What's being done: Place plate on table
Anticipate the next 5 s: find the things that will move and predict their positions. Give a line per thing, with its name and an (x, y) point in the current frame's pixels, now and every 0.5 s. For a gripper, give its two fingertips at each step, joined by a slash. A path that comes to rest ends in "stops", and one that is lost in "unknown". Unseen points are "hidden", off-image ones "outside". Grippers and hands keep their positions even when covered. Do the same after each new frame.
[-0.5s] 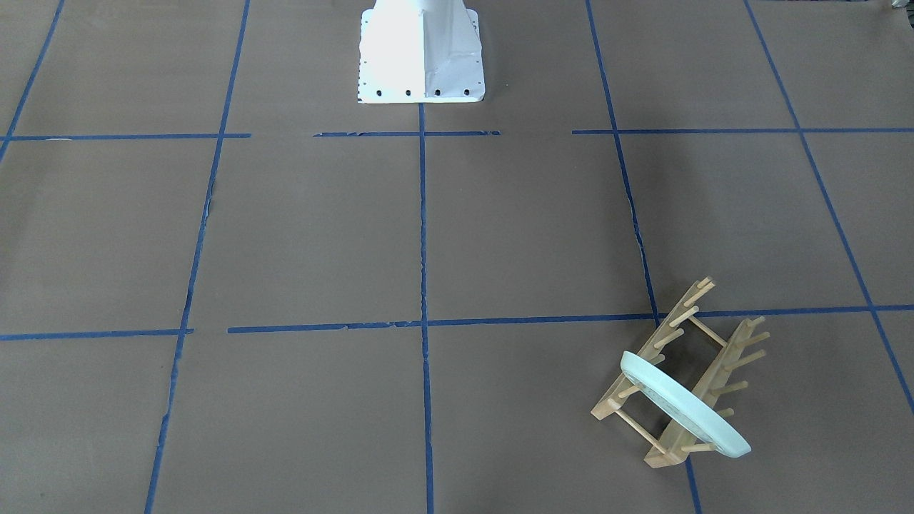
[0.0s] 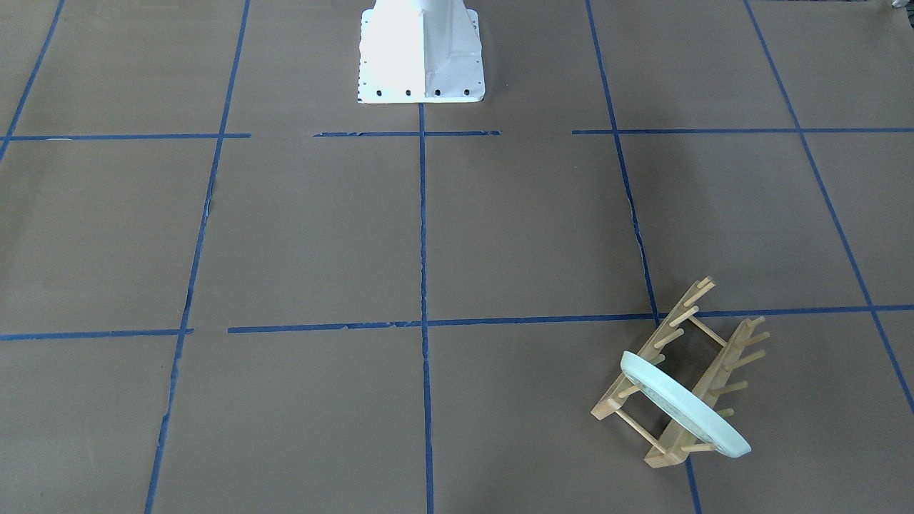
light blue plate: (684, 404) (684, 404) (684, 404) (684, 404) (684, 404) (684, 404) (686, 405) (690, 406) (694, 407) (663, 376) (611, 326)
robot's left gripper: outside outside outside (892, 333)/(853, 334) (769, 375)/(762, 398) (701, 388)/(701, 417) (698, 404)/(699, 426) (714, 412)/(718, 433) (712, 419)/(714, 429) (749, 409)/(750, 410) (719, 350)/(720, 351)

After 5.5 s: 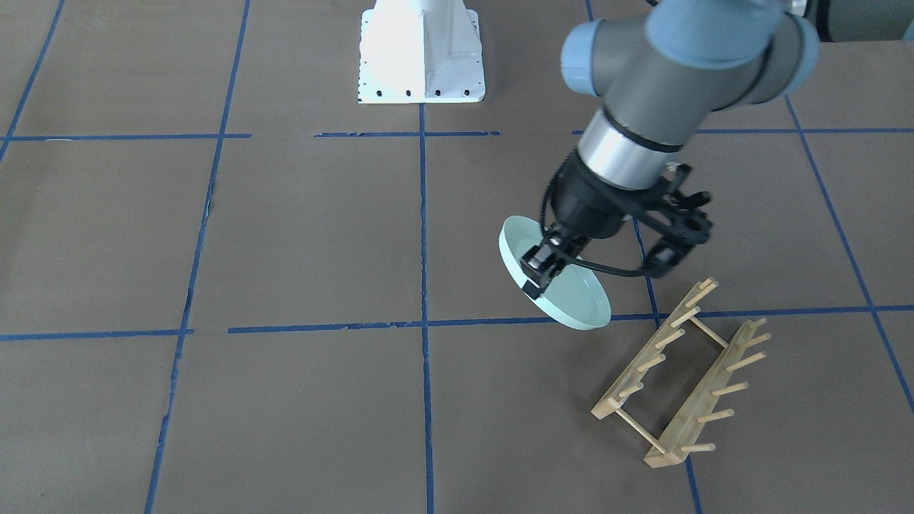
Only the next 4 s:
light blue plate: (554, 273) (548, 243) (542, 213) (538, 208) stops
robot's left gripper: (535, 291)/(534, 291) (497, 245)/(496, 245) (499, 228)/(497, 229) (516, 214)/(481, 232) (614, 228)/(556, 236) (869, 243)/(798, 235) outside outside outside

